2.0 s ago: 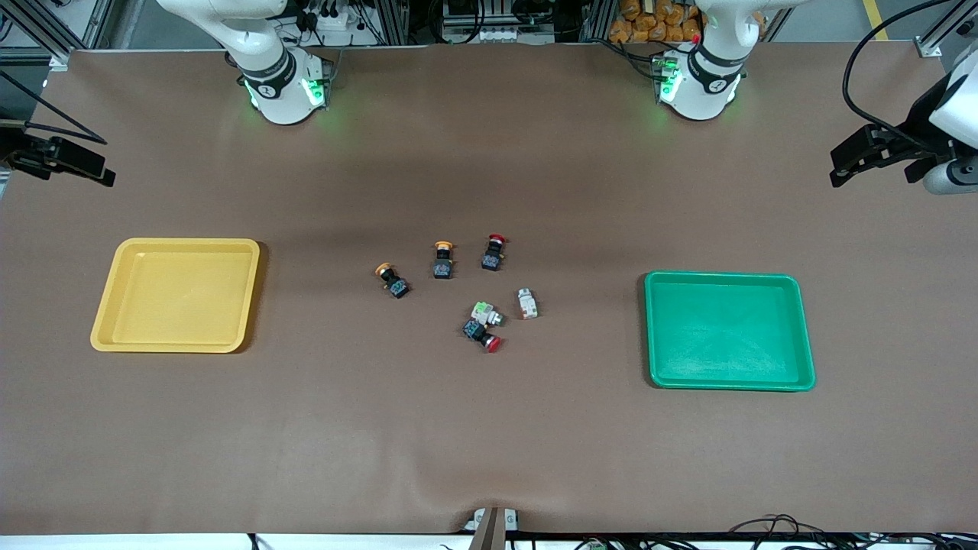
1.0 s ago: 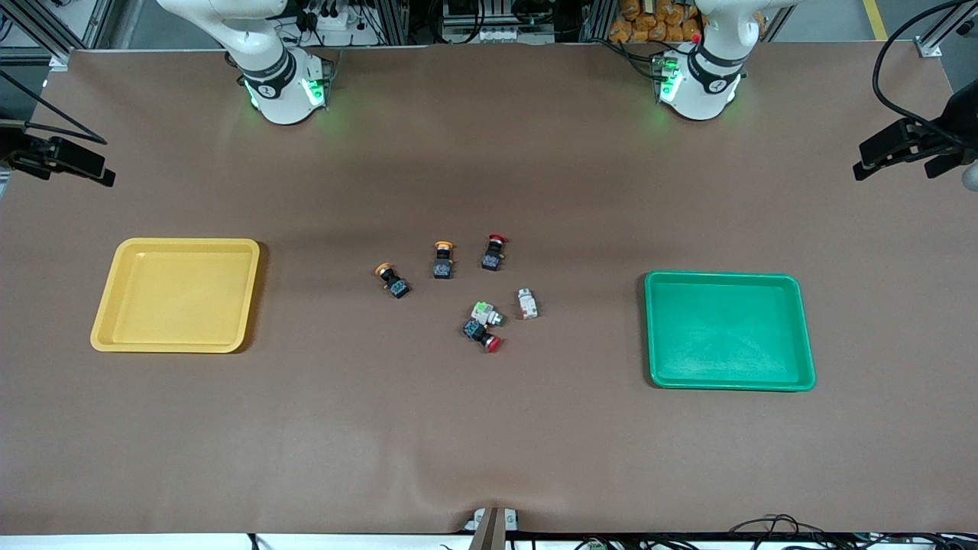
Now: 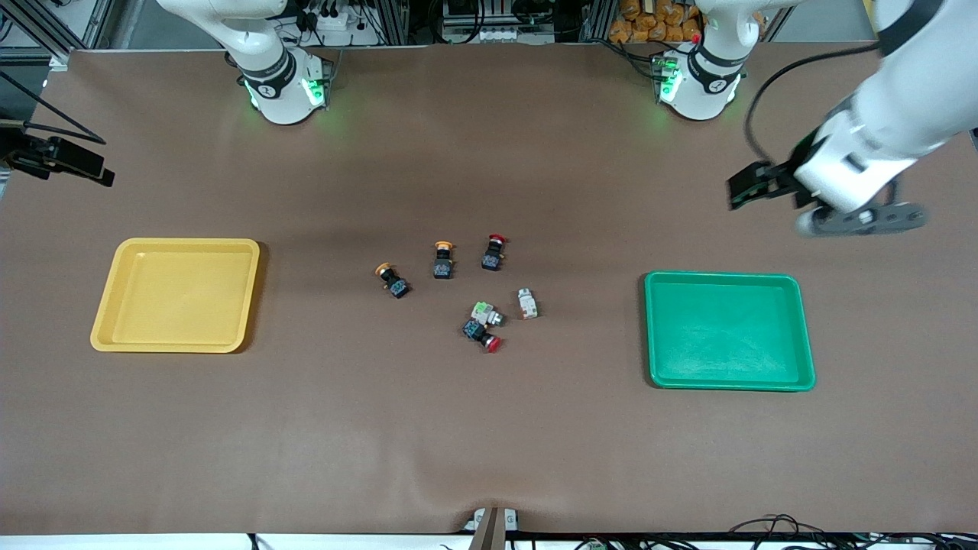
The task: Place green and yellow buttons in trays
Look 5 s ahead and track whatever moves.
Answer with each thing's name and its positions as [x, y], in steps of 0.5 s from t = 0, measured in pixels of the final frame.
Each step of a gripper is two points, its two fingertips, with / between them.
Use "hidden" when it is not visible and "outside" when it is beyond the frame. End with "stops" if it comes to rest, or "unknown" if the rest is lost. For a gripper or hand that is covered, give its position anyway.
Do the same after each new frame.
robot's left gripper: [733, 207]/[792, 204] [616, 258]/[668, 248] [535, 288]/[579, 277] [512, 305]/[550, 293] [504, 306]/[540, 295] [509, 307]/[535, 300] [518, 312]/[531, 309] [552, 328]/[566, 324] [589, 332]/[604, 327] [631, 333]/[647, 328] [682, 329]/[697, 324]
robot's right gripper: [51, 174]/[110, 180] [51, 174]/[110, 180] [52, 174]/[111, 180] [53, 174]/[111, 180] [53, 174]/[112, 180] [53, 174]/[112, 180] [56, 174]/[116, 180] [57, 174]/[116, 180] [58, 175]/[118, 180] [59, 175]/[119, 180] [80, 177]/[140, 178]

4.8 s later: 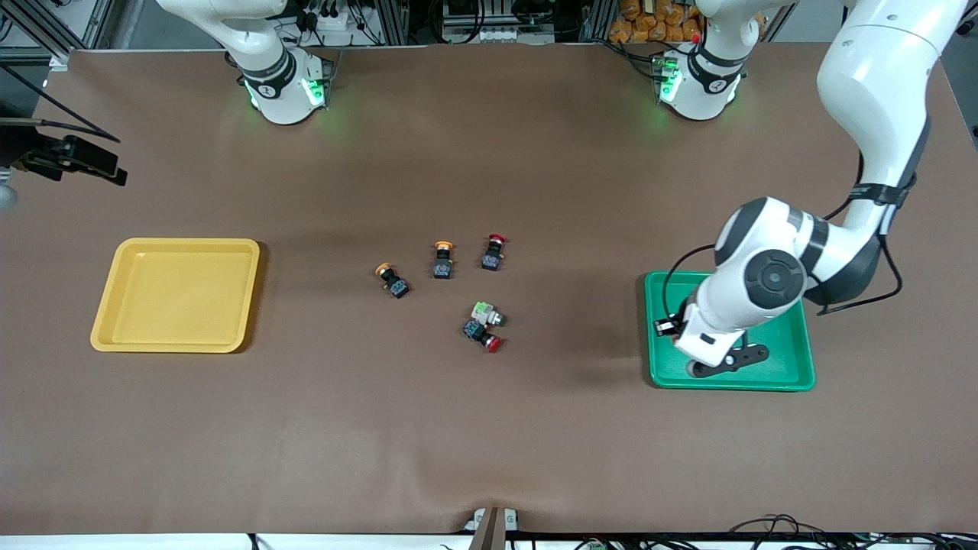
yellow-capped black button: [391, 280] [391, 280] [391, 280] [391, 280] hidden hidden hidden hidden [150, 290] [142, 299] hidden
robot's left gripper: [668, 332]/[683, 327] [707, 326]/[721, 321] [725, 333]/[739, 329] [729, 334]/[745, 330] [734, 346]/[772, 334] [721, 345]/[765, 333] [660, 337]/[701, 323] [575, 313]/[616, 299] [536, 298]/[579, 297] [494, 298]/[535, 307] [475, 306]/[514, 319]
robot's right gripper: [64, 175]/[123, 179] [120, 175]/[183, 169] [232, 205]/[287, 191] [333, 276]/[378, 258] [375, 294]/[413, 277] [377, 292]/[407, 279] [378, 290]/[395, 283] [267, 303]/[288, 299] [146, 298]/[169, 292] [129, 298]/[172, 280] [221, 294]/[264, 274]

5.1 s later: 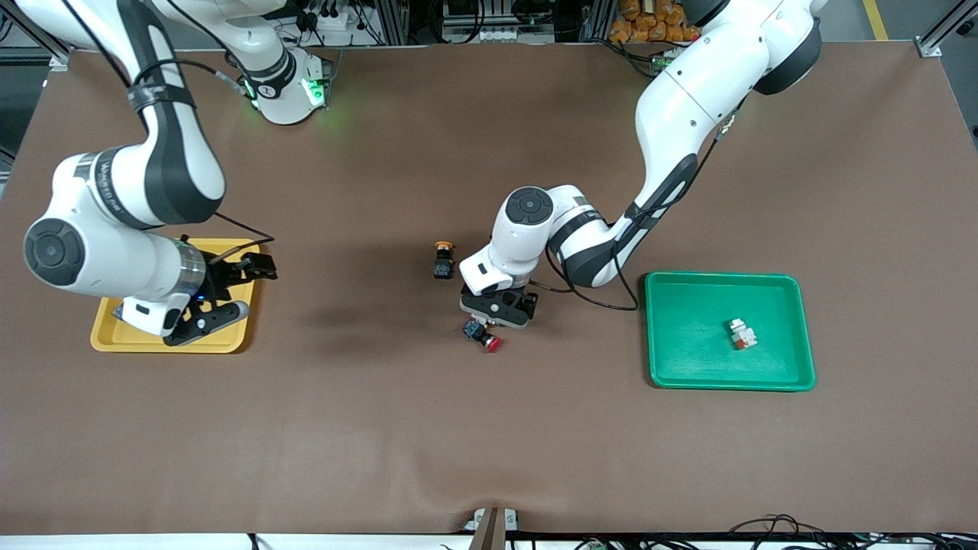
yellow-capped black button: [443, 260] [443, 260] [443, 260] [443, 260] [443, 260] [443, 260] [443, 260] hidden hidden hidden [335, 290]
robot's left gripper: [474, 306]/[512, 319] [470, 306]/[507, 321] [466, 304]/[502, 321] [466, 304]/[502, 322] [472, 314]/[497, 326] [483, 329]/[509, 340] [514, 332]/[543, 340] [588, 356]/[618, 359] [659, 336]/[689, 335] [680, 332]/[710, 330] [683, 336]/[726, 332]
robot's right gripper: [228, 294]/[271, 274] [210, 309]/[253, 292] [263, 294]/[309, 286] [327, 276]/[373, 275] [358, 272]/[400, 274] [361, 272]/[403, 275] [409, 261]/[449, 264] [430, 255]/[468, 259] [427, 256]/[465, 260] [435, 267]/[451, 269] [345, 294]/[364, 297]

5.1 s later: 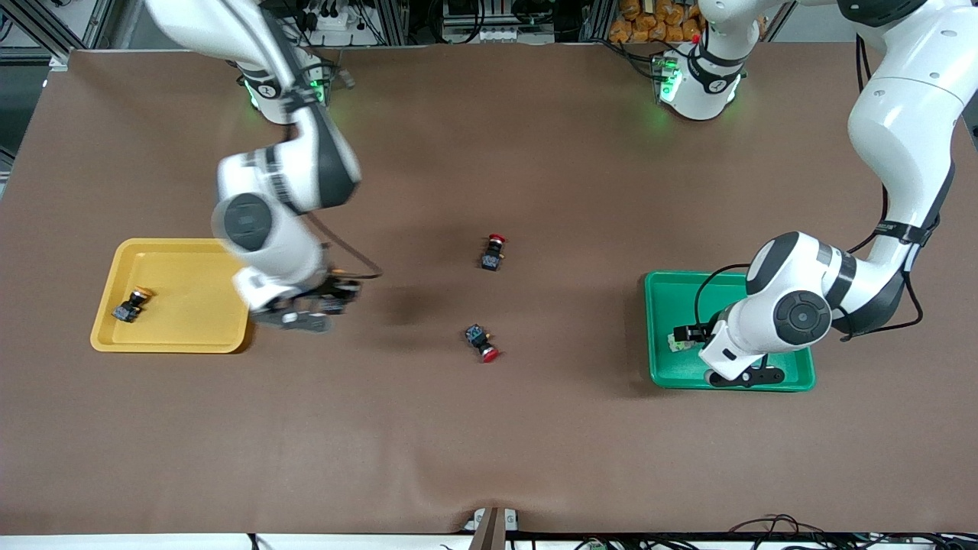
yellow-capped black button: [335, 290] [216, 301] [202, 309] stops
robot's left gripper: [684, 337]/[727, 333] [716, 346]/[767, 341] [765, 329]/[826, 319] [789, 312]/[852, 302] [799, 281]/[865, 270] [817, 240]/[881, 229] [825, 182]/[884, 171] [800, 154]/[861, 147] [802, 157]/[866, 154] [811, 152]/[876, 149] [815, 153]/[880, 149]
robot's right gripper: [324, 296]/[343, 299] [193, 300]/[212, 302] [153, 299]/[196, 299] [141, 300]/[189, 297] [129, 237]/[181, 235] [82, 156]/[145, 156] [56, 147]/[120, 149] [56, 165]/[120, 167] stops

